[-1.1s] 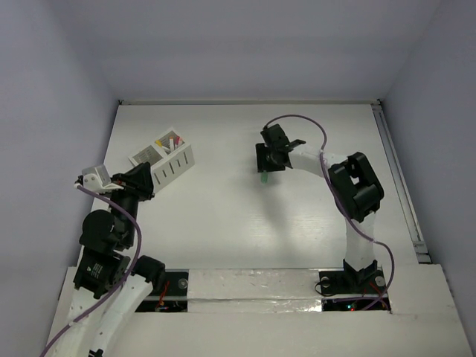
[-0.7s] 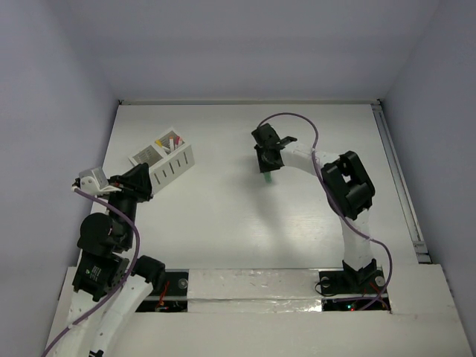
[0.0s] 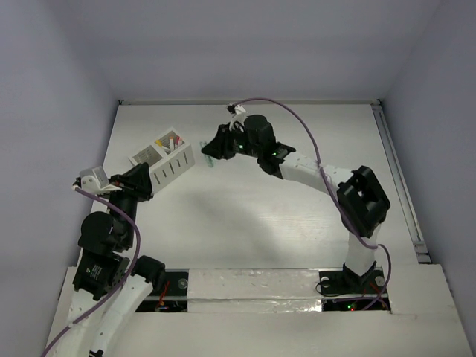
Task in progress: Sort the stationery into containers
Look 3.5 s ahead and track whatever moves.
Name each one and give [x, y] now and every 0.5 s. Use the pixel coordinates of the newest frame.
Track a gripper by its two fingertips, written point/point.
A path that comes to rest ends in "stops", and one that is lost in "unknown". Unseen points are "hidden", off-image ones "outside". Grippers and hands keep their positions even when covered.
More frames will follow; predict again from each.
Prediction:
light green highlighter: [207, 154] [159, 140] [132, 154] [143, 149] [146, 157] hidden hidden hidden
right gripper: [202, 152]/[206, 153] [154, 137]/[158, 139] [127, 152]/[131, 154] [137, 145]/[142, 149] [139, 149]/[147, 157] [145, 141]/[149, 145] [211, 138]/[214, 139] [280, 135]/[283, 134]

